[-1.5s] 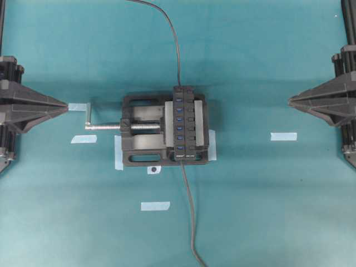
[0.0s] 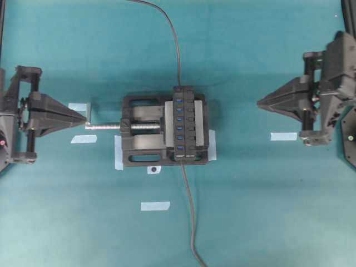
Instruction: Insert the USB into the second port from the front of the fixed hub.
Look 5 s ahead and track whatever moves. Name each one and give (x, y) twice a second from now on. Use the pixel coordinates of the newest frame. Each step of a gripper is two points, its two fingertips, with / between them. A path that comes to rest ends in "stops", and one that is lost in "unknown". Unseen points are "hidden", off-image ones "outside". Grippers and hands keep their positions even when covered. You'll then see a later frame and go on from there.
robot's left gripper: (89, 122)/(89, 123) (98, 124)/(98, 126) (106, 126)/(106, 127) stops
robot's right gripper: (262, 104)/(262, 103) (248, 99)/(248, 98) (233, 99)/(233, 98) (223, 95)/(223, 94) (214, 87)/(214, 87) (201, 85)/(201, 84) (195, 84)/(195, 82) (192, 94)/(195, 70) (187, 97)/(191, 64) (183, 99)/(186, 66) (179, 99)/(182, 66)

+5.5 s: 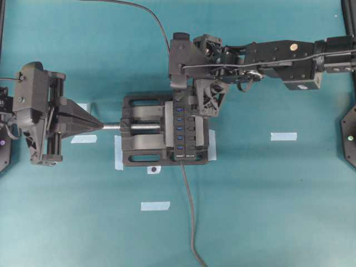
black USB plug with cable: (179, 88) hidden hidden hidden hidden (175, 92) (177, 109) (181, 120) (180, 127) (180, 131) (180, 132)
robot's right gripper: (180, 96)/(182, 71) (180, 97)/(181, 78) (180, 89)/(180, 86) (179, 87)/(180, 84) (178, 79)/(178, 75) (178, 90)/(178, 87) (179, 113)/(179, 110) (182, 120)/(182, 117) (181, 129)/(181, 126) (181, 133)/(181, 130) (181, 134)/(182, 131)

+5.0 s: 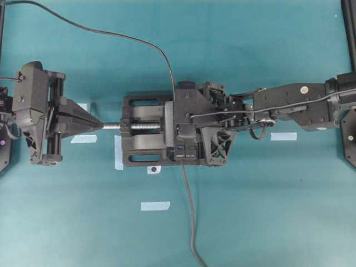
robot's right gripper: (182, 134)/(182, 131) (182, 135)/(182, 132) (183, 136)/(183, 133) (186, 137)/(186, 134) (186, 138)/(187, 135) (186, 138)/(186, 135) (184, 145)/(184, 132) (182, 154)/(183, 126) (182, 151)/(183, 123) (192, 145)/(194, 115) (200, 143)/(201, 113)

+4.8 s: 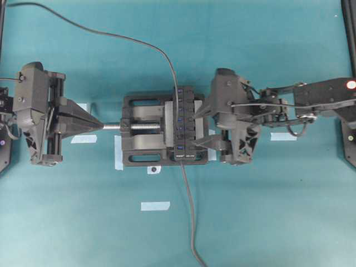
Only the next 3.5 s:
robot's right gripper: (198, 144)/(199, 114) (202, 142)/(203, 111) (210, 140)/(210, 109) (212, 141)/(213, 111) (215, 143)/(215, 113) (216, 145)/(216, 115) (212, 150)/(212, 121) (213, 151)/(213, 121)

